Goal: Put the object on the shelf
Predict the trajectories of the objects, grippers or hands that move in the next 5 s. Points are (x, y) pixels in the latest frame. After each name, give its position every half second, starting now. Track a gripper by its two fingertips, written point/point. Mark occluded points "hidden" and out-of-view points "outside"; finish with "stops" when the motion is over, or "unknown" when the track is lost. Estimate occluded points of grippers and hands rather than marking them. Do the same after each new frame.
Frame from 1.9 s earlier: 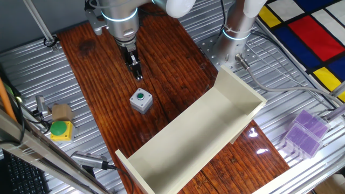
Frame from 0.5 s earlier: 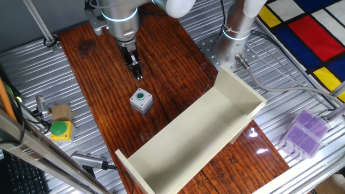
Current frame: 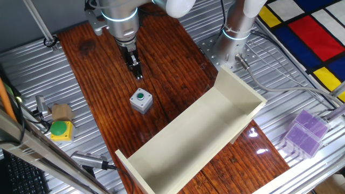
gripper: (138, 78)/(128, 61) (136, 75)/(130, 68) (133, 72)/(133, 71) (134, 74)/(134, 74) (140, 89)/(136, 86) (143, 97)/(133, 88) (147, 101)/(131, 88) (147, 103)/(132, 91) (147, 104)/(135, 94) (145, 103)/(134, 94) (144, 93)/(136, 86)

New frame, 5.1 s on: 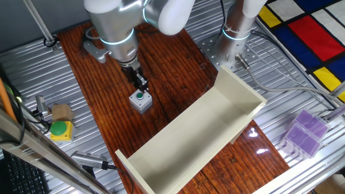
grey box with green button: (141, 101) (141, 101) (141, 101) (141, 101) (141, 101) (141, 101) (140, 100) (140, 97) (141, 91) (143, 87) (142, 87)
gripper: (143, 92)/(137, 86) (140, 90)/(139, 90) (141, 93)/(138, 90) (145, 98)/(134, 90) (146, 101)/(133, 92) (147, 103)/(134, 93) (146, 103)/(135, 94) (145, 100)/(134, 91) (146, 93)/(135, 83) (148, 88)/(137, 77) (147, 88)/(136, 77)

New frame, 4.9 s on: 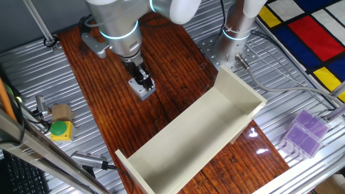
grey box with green button: (142, 87) (142, 87) (142, 87) (151, 88) (163, 91) (169, 92) (169, 92) (170, 92) (176, 94) (183, 98) (187, 106)
gripper: (147, 89)/(136, 78) (148, 88)/(135, 78) (149, 87)/(135, 78) (153, 87)/(139, 78) (170, 90)/(157, 79) (176, 94)/(162, 81) (176, 94)/(162, 81) (177, 93)/(161, 82) (182, 94)/(166, 82) (191, 103)/(176, 89) (196, 116)/(181, 100)

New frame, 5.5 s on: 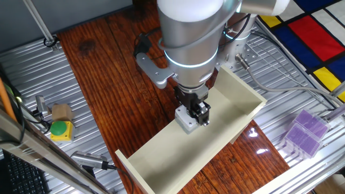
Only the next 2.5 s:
gripper: (198, 120)/(184, 105) (199, 119)/(183, 105) (201, 116)/(182, 100) (198, 102)/(179, 86) (180, 91)/(166, 80) (164, 93)/(161, 91)

